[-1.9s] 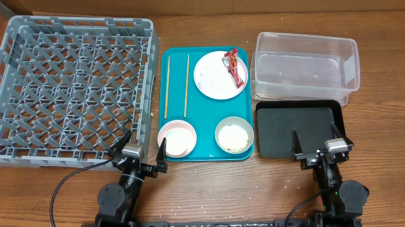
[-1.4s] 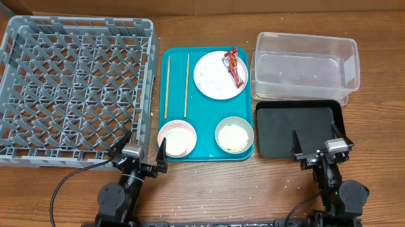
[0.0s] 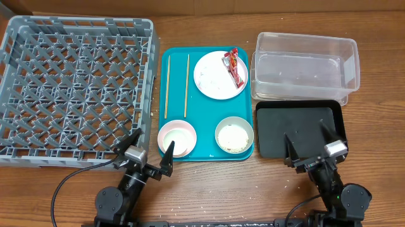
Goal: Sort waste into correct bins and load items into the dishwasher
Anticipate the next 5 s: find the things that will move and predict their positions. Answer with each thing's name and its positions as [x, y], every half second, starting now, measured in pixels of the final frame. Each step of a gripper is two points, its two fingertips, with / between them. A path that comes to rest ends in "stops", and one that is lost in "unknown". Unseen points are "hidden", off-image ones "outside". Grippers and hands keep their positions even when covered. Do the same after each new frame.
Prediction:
red snack wrapper: [234, 67] [234, 67] [234, 67] [234, 67] [230, 58] [259, 27] hidden [274, 68] stops
crumpled white napkin: [211, 76] [211, 76] [211, 76] [211, 76] [211, 76] [211, 76] [211, 76] [211, 76] [269, 43] [287, 54] [289, 60]
robot's left gripper: [141, 129]/[173, 141] [133, 117]/[168, 126] [150, 112]/[181, 114] [137, 111]/[174, 132] [151, 128]/[183, 161] [149, 126]/[181, 158] [149, 128]/[181, 159] [148, 127]/[181, 159] [149, 129]/[181, 160] [134, 137]/[170, 158] [102, 136]/[142, 132]
robot's right gripper: [285, 134]/[318, 122] [294, 100]/[324, 87] [235, 80]/[257, 77] [219, 70]/[238, 66] [232, 82]/[232, 82] [263, 46]/[263, 46] [236, 65]/[254, 64] [208, 82]/[216, 81] [261, 40]/[261, 40] [263, 69]/[280, 72] [215, 129]/[231, 126]

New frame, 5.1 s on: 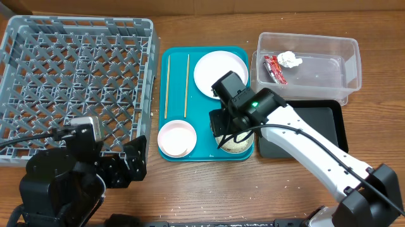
grey bowl: [234, 135] [234, 135] [233, 135] [233, 135] [232, 135] [232, 136] [251, 109] [282, 108] [281, 114] [250, 118] [234, 122]
white rice: [233, 137] [233, 137] [233, 137] [233, 138] [232, 138] [232, 138] [252, 117] [289, 134] [294, 133] stops
robot's right gripper: [213, 128]/[228, 125] [220, 140]/[226, 139] [217, 133]/[228, 131] [214, 148]/[223, 145] [200, 148]/[209, 144] [214, 146]/[214, 146] [241, 104]/[241, 104] [287, 102]/[287, 102] [288, 106]/[288, 106] [283, 101]/[283, 101] [218, 130]/[218, 130]

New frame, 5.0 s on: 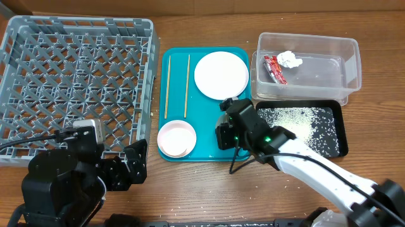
white cup: [177, 141] [177, 141] [177, 141] [177, 141] hidden [169, 132] [167, 132] [167, 133] [173, 135] [198, 112] [198, 127]
robot's left gripper: [105, 146]/[145, 142] [122, 152]/[154, 149] [178, 143]/[195, 144] [187, 141]/[187, 141] [184, 135]/[185, 135] [154, 135]/[171, 133] [122, 133]/[134, 128] [106, 157]/[130, 148] [106, 157]/[130, 149] [131, 125]/[156, 122] [188, 121]/[188, 130]
robot's right gripper: [218, 130]/[218, 130] [228, 99]/[251, 97] [281, 87]/[309, 101] [280, 89]/[308, 103] [280, 90]/[308, 105] [268, 105]/[292, 111] [182, 135]/[197, 128] [177, 137]/[191, 132] [183, 136]/[186, 135] [208, 104]/[208, 104] [200, 122]/[200, 122]

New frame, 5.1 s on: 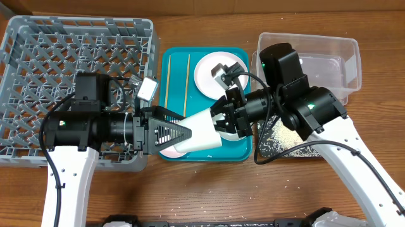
white cup: [197, 131] [193, 129] [129, 137] [83, 146] stops
robot's left gripper: [191, 123]/[190, 133] [196, 130]/[196, 137] [108, 136]/[124, 126] [70, 147]/[87, 134] [63, 121]/[88, 101] [83, 145]/[84, 144] [83, 144]/[125, 141] stops
robot's right gripper: [198, 125]/[198, 125] [195, 123]/[195, 121] [232, 114]/[244, 107] [234, 121]/[248, 114] [234, 120]/[253, 112] [216, 123]/[229, 118] [194, 122]/[219, 116] [189, 125]/[213, 117] [290, 102]/[331, 87] [294, 128]/[327, 125] [290, 129]/[322, 126]

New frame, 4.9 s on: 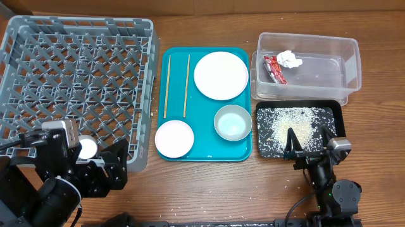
wooden chopstick: [187, 86] [187, 86] [187, 86] [187, 86] [170, 83] [130, 74] [137, 74] [142, 75] [139, 79] [137, 82] [137, 82]
robot's left gripper: [84, 144]/[126, 142] [94, 132]/[131, 131] [141, 112]/[168, 109] [181, 95]/[193, 94] [180, 91]/[180, 91] [126, 88]/[126, 88] [141, 83]/[141, 83] [138, 87]/[140, 87] [149, 84]/[160, 84] [164, 94]/[173, 94] [174, 90]/[175, 90]

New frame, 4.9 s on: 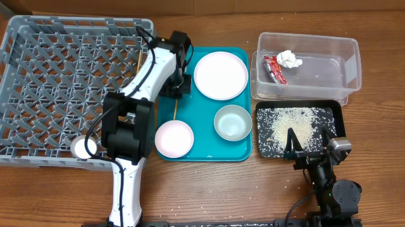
grey bowl: [233, 122] [233, 122] [233, 122] [233, 123] [220, 112] [206, 101] hidden [102, 80] [102, 85] [99, 85] [114, 90]
wooden chopstick: [177, 88] [132, 78] hidden [136, 82] [136, 82] [136, 82] [136, 82] [136, 82] hidden hidden hidden
robot's left gripper: [177, 96]/[177, 96] [130, 82]/[131, 82] [132, 79]/[148, 79] [203, 113]/[215, 113] [212, 127]/[212, 127] [151, 102]/[151, 102] [76, 78]/[76, 78] [104, 79]/[104, 79] [97, 81]/[97, 81] [95, 82]/[95, 82] [102, 87]/[109, 89]

